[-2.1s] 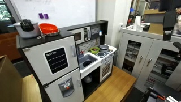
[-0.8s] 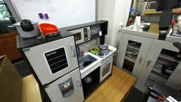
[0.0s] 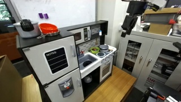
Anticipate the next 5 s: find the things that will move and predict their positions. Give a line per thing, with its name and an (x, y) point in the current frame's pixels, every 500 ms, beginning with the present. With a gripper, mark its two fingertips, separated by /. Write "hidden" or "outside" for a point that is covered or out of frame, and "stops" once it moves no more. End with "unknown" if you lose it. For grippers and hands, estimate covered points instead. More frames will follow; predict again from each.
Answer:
gripper: (127, 34)/(123, 36) (121, 33)/(116, 35) (107, 26)/(100, 28) (104, 27)/(97, 29) (103, 27)/(97, 29) (96, 34)/(89, 36) (95, 31)/(88, 33) (92, 32)/(86, 34) (93, 32)/(86, 33) (92, 33)/(87, 34) (90, 34)/(89, 34)

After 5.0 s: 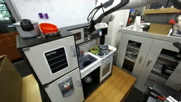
grey toy microwave door: (80, 36) (80, 36) (81, 37) (82, 37) (83, 38) stops
gripper: (90, 34)/(89, 34) (90, 34)/(89, 34) (92, 34)/(90, 35) (93, 35)/(92, 35) (95, 36)/(93, 37) (95, 37)/(90, 40) (101, 37)/(93, 39) (102, 38)/(93, 39) (103, 27)/(94, 27) (99, 15)/(90, 15) (95, 21)/(86, 21)

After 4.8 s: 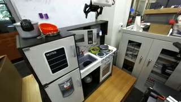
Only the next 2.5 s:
grey toy microwave door: (83, 38) (83, 38) (83, 38) (83, 40) (82, 41) (80, 42)
gripper: (96, 18)/(87, 17) (95, 25)/(87, 26) (97, 30)/(88, 31) (96, 31)/(87, 33) (96, 33)/(89, 36) (98, 32)/(91, 35)

